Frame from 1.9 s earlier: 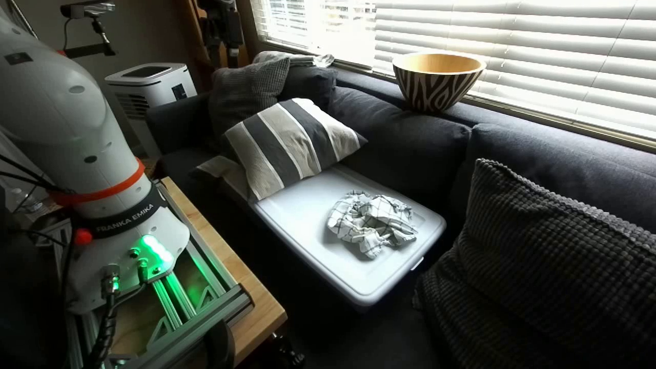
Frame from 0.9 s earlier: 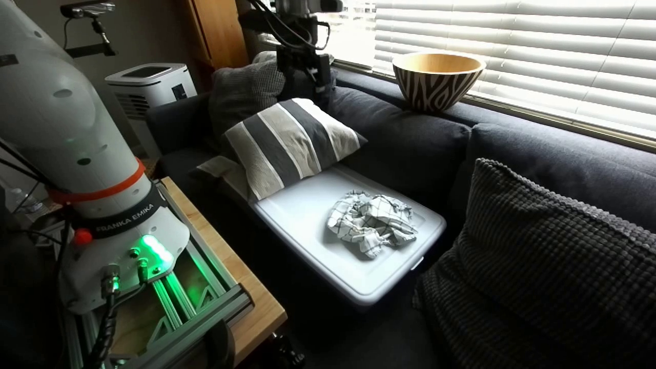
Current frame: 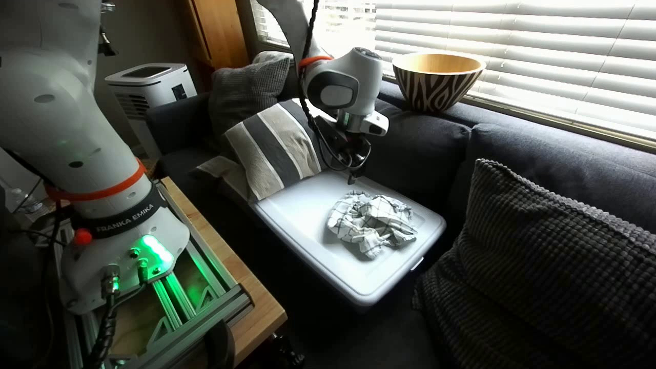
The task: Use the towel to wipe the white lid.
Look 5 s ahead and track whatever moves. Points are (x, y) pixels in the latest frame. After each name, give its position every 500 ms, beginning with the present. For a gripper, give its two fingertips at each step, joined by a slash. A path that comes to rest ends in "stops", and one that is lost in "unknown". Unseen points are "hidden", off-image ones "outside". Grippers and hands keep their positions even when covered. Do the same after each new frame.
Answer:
white checkered towel: (371, 222) (371, 222) (371, 222) (371, 222) (371, 222) (372, 222) (371, 224) (368, 226) (365, 228) (369, 239) (369, 258)
gripper: (350, 182)/(335, 166) (353, 183)/(337, 167) (360, 192)/(346, 176) (365, 206)/(353, 191) (370, 217)/(356, 203) (370, 220)/(360, 212) (367, 215)/(364, 212) (351, 213)/(349, 210) (360, 219)/(358, 215) (357, 240)/(356, 236) (352, 258)/(352, 254)

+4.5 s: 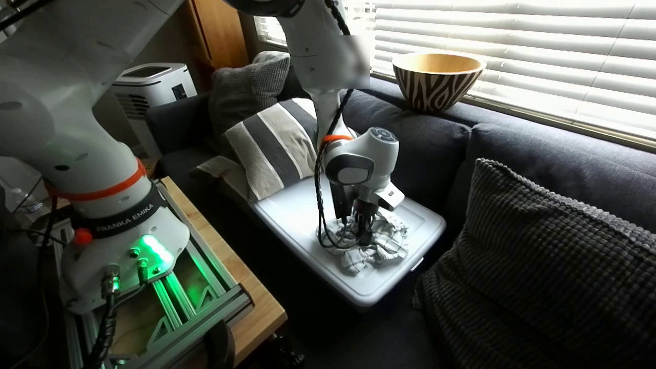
white checkered towel: (369, 238) (369, 257) (372, 277) (387, 266) (386, 238) (375, 241) (364, 261) (369, 285) (377, 307) (385, 329) (400, 295)
gripper: (359, 238)/(358, 234) (352, 257)/(352, 253) (363, 280)/(364, 275) (384, 261)/(384, 257) (384, 232)/(383, 228) (363, 233)/(362, 228) (353, 256)/(353, 252) (357, 280)/(359, 275) (364, 298)/(368, 294) (379, 329)/(384, 323) (411, 266)/(414, 258)

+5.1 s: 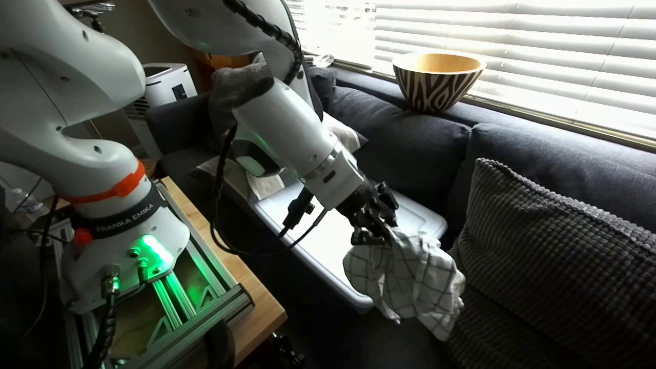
white checkered towel: (405, 279) (391, 270) (415, 218) (394, 197) (372, 168) (364, 150) (363, 143) (361, 150) (358, 163) (354, 174) (351, 178)
gripper: (398, 245)/(400, 237) (392, 237)/(394, 230) (415, 190)/(414, 183) (391, 167)/(388, 162) (366, 147)/(362, 143) (357, 123)/(352, 120) (357, 123)/(353, 119) (362, 107)/(358, 104) (358, 128)/(355, 125) (354, 146)/(351, 144) (353, 156)/(349, 152)

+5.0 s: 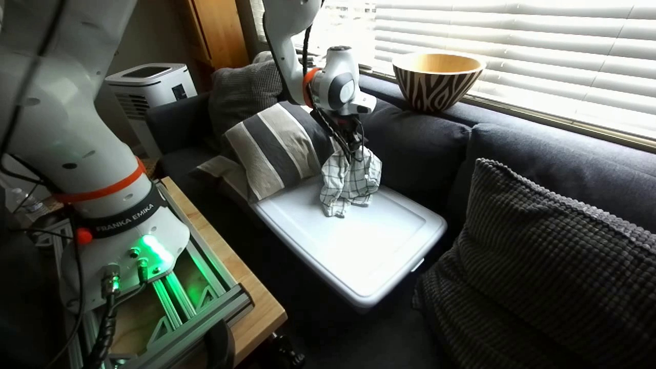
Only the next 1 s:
gripper: (353, 156)/(349, 152) (346, 162)/(337, 151) (349, 166)/(335, 152)

